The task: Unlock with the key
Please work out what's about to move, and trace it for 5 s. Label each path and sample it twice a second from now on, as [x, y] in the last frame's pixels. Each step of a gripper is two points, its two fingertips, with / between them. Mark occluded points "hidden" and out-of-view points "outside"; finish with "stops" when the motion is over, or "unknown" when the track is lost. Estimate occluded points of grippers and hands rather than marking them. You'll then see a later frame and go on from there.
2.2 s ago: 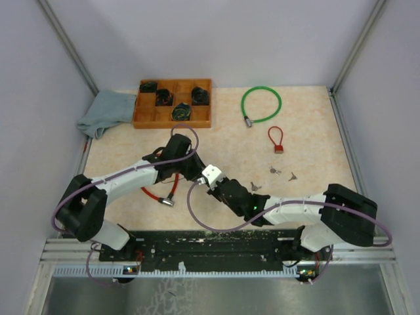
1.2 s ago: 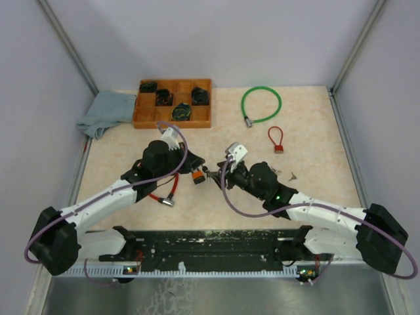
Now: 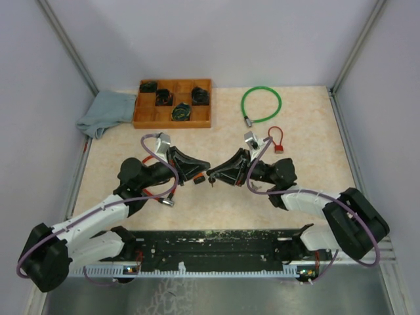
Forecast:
orange padlock: [198, 176] [198, 176] [198, 176] [198, 176] [198, 176] [198, 176] [198, 175] [198, 168] [200, 164] stops
black-headed keys: [211, 177] [211, 179] [211, 179] [212, 176] [218, 176] [221, 177] [221, 177] [217, 179] [211, 182] stops
robot's left gripper: [210, 164]/[210, 164] [211, 165]/[211, 165] [208, 160]/[210, 166] [191, 152]/[206, 153] [182, 167]/[203, 163] [186, 177]/[204, 174] [193, 177]/[202, 175] [194, 168]/[203, 165] [196, 164]/[205, 160] stops
robot's right gripper: [210, 173]/[210, 171] [210, 172]/[210, 171] [209, 173]/[209, 172] [212, 172]/[212, 172] [219, 173]/[219, 173] [221, 174]/[222, 174] [222, 174]/[222, 174] [216, 176]/[217, 176] [210, 179]/[211, 179] [208, 176]/[208, 175] [208, 177]/[208, 177]

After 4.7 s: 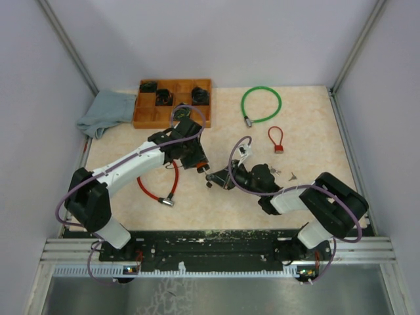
orange padlock: [201, 165] [202, 165] [202, 165] [203, 166] [203, 167] [206, 169] [207, 169] [205, 162] [207, 160] [209, 168] [214, 176]
black-headed keys: [209, 179] [209, 180] [209, 180] [210, 180] [211, 181] [212, 181] [214, 179] [213, 175] [213, 175] [210, 185] [211, 192]
robot's left gripper: [198, 165]/[207, 161] [198, 164]/[207, 160] [198, 165]/[207, 160] [199, 165]/[208, 161] [199, 167]/[208, 162] [203, 168]/[212, 164] [205, 170]/[213, 165] [203, 163]/[210, 160] [204, 160]/[210, 159] [206, 166]/[214, 170] [214, 176]/[220, 183]
robot's right gripper: [208, 176]/[208, 176] [208, 178]/[208, 178] [210, 178]/[210, 178] [210, 177]/[210, 177] [211, 178]/[211, 178] [212, 176]/[212, 176] [213, 175]/[213, 175] [211, 170]/[211, 170] [210, 169]/[211, 168] [220, 164]/[226, 158] [218, 166]/[224, 157]

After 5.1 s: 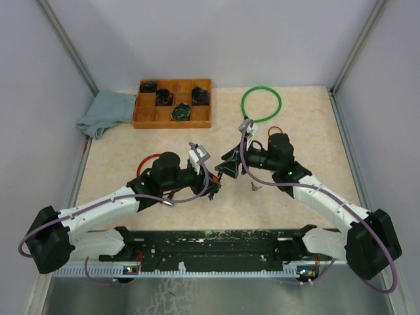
orange padlock: [215, 178] [215, 179] [216, 178] [208, 173] [210, 161] [208, 149] [196, 145] [190, 144] stops
black-headed keys: [211, 194] [211, 195] [213, 195] [205, 190] [207, 179] [206, 168] [198, 161] [195, 157] [195, 157] [195, 157] hidden
robot's left gripper: [216, 177]/[221, 185] [216, 177]/[221, 185] [214, 175]/[220, 182] [203, 169]/[211, 174] [206, 161]/[214, 165] [203, 149]/[212, 150] [185, 144]/[194, 144] [175, 149]/[192, 148] [162, 165]/[182, 161] [168, 183]/[180, 181] [180, 182]/[181, 182]
robot's right gripper: [215, 167]/[221, 158] [214, 178]/[217, 170] [217, 178]/[219, 172] [219, 177]/[221, 171] [223, 173]/[227, 167] [231, 168]/[238, 162] [234, 165]/[242, 160] [238, 166]/[248, 162] [249, 161]/[263, 158] [247, 161]/[260, 159] [246, 169]/[258, 166]

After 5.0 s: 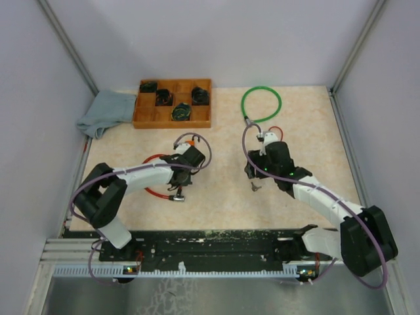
large red cable lock: [162, 177] [182, 171] [206, 161] [209, 163] stops
small silver keys: [255, 187] [255, 187] hidden [255, 188] [253, 192] [252, 192] hidden [249, 195] hidden hidden [237, 199]
robot's left gripper: [181, 182]/[181, 182] [195, 178]/[195, 178] [211, 173]/[211, 173] [213, 174]/[215, 177] [208, 168]/[218, 174] [200, 171]/[212, 175] [196, 172]/[208, 174] [196, 175]/[207, 176] [197, 175]/[208, 177] [191, 173]/[203, 174] [186, 172]/[199, 172]
robot's right gripper: [246, 169]/[258, 166] [248, 175]/[258, 174] [251, 188]/[260, 187] [252, 186]/[256, 185] [252, 185]/[252, 185] [248, 188]/[253, 187] [248, 195]/[254, 193] [250, 194]/[251, 193] [241, 192]/[246, 191] [238, 196]/[249, 190] [240, 201]/[244, 199]

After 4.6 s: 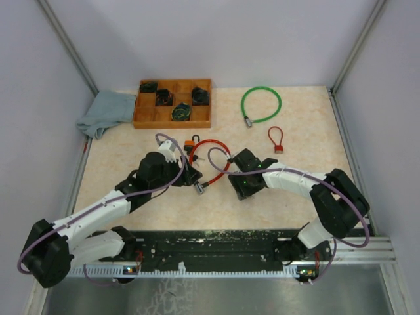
small silver keys: hidden [237, 199] [232, 196] [228, 196] [228, 203] [228, 204] stops
robot's left gripper: [189, 173]/[201, 173] [186, 173]/[199, 173] [190, 178]/[203, 177] [196, 180]/[207, 178] [194, 180]/[205, 178] [185, 178]/[198, 175] [174, 180]/[187, 175] [171, 181]/[185, 175] [183, 182]/[194, 178] [178, 181]/[190, 176] [174, 182]/[186, 176]
robot's right gripper: [239, 198]/[249, 193] [240, 201]/[243, 200] [232, 197]/[232, 197] [223, 186]/[223, 186] [230, 201]/[231, 200] [229, 202]/[235, 198] [227, 205]/[232, 200] [228, 203]/[230, 201] [223, 198]/[224, 197] stops

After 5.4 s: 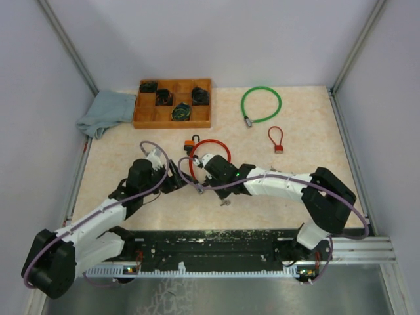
robot's left gripper: [183, 183]/[193, 178] [185, 184]/[195, 180] [183, 186]/[193, 181] [183, 187]/[194, 181] [184, 187]/[194, 182] [187, 187]/[197, 182] [191, 186]/[199, 182] [188, 187]/[197, 181] [189, 187]/[198, 182] [193, 189]/[202, 184] [204, 188]/[212, 182]
robot's right gripper: [219, 192]/[219, 192] [220, 196]/[223, 192] [222, 203]/[226, 198] [223, 200]/[224, 199] [222, 201]/[224, 198] [223, 199]/[224, 197] [222, 198]/[224, 195] [223, 203]/[227, 199] [223, 201]/[224, 200] [226, 197]/[226, 197] [220, 190]/[220, 190]

